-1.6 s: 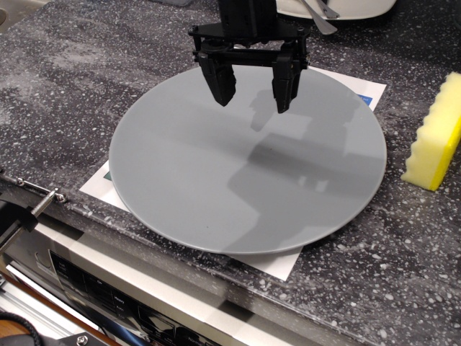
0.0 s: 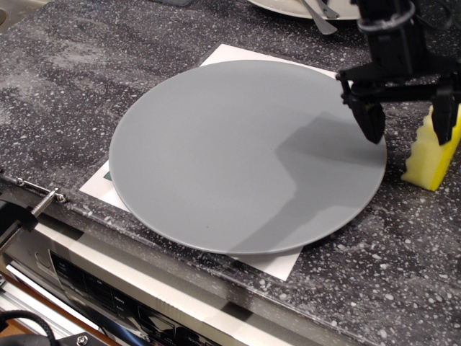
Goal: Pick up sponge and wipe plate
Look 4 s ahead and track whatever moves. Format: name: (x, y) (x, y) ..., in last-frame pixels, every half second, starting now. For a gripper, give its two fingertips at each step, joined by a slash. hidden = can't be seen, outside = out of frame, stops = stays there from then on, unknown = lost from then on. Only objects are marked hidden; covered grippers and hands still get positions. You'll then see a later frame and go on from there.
yellow sponge: (440, 132) (442, 133) (444, 135) (447, 110) (402, 105) (344, 109) (294, 100) (257, 76) (243, 72)
black robot gripper: (376, 143)/(442, 144) (397, 148)/(450, 150) (417, 153)/(457, 155) (432, 121)/(448, 125) (382, 117)/(393, 121) (317, 126)/(330, 130) (262, 120)/(276, 123) (225, 94)/(238, 97) (210, 90)/(223, 93)

